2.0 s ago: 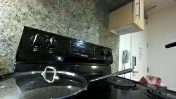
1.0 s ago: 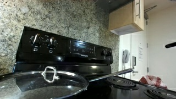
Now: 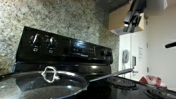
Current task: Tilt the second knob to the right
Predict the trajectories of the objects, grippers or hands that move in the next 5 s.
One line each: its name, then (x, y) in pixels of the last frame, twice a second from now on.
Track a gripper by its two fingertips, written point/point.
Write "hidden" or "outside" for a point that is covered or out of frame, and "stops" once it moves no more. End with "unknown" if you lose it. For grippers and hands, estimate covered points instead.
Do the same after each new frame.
gripper: (131, 32)/(126, 31) (126, 36)/(119, 38) (125, 37)/(118, 39) (124, 38)/(117, 41) (120, 44)/(113, 47) (114, 47)/(106, 47) (113, 48)/(105, 48) (113, 49)/(105, 49) (109, 52)/(102, 51) (108, 53)/(101, 52) (109, 54)/(101, 53)

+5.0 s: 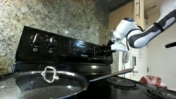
gripper: (109, 54)/(101, 53) (110, 54)/(102, 53) (111, 53)/(104, 53) (112, 53)/(104, 53) (112, 53)/(104, 53) (112, 54)/(104, 54) (109, 52)/(102, 52) (109, 50)/(102, 50) (109, 50)/(102, 50) (109, 51)/(102, 52) (107, 50)/(101, 50)

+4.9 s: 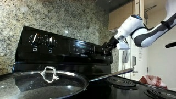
gripper: (108, 51)/(102, 51) (106, 51)/(100, 51) (106, 51)/(100, 51) (107, 51)/(101, 51) (108, 50)/(102, 51) (109, 52)/(104, 53) (109, 52)/(104, 53) (109, 52)/(103, 53) (107, 53)/(101, 54) (106, 53)/(103, 54) (106, 54)/(103, 54)

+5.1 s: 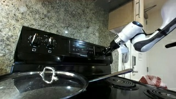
gripper: (106, 54)/(103, 54) (106, 52)/(101, 53) (107, 51)/(101, 51) (108, 53)/(102, 53) (108, 53)/(102, 53) (107, 50)/(102, 50) (107, 50)/(102, 49) (107, 51)/(101, 50) (106, 51)/(102, 50) (106, 52)/(104, 51) (106, 51)/(104, 51)

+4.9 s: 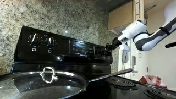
gripper: (106, 51)/(104, 51) (106, 51)/(104, 51) (105, 51)/(104, 51) (105, 51)/(104, 51) (106, 52)/(104, 51) (106, 52)/(104, 51) (106, 52)/(104, 51) (107, 53)/(104, 51) (107, 53)/(103, 50) (109, 53)/(103, 49) (111, 54)/(105, 50)

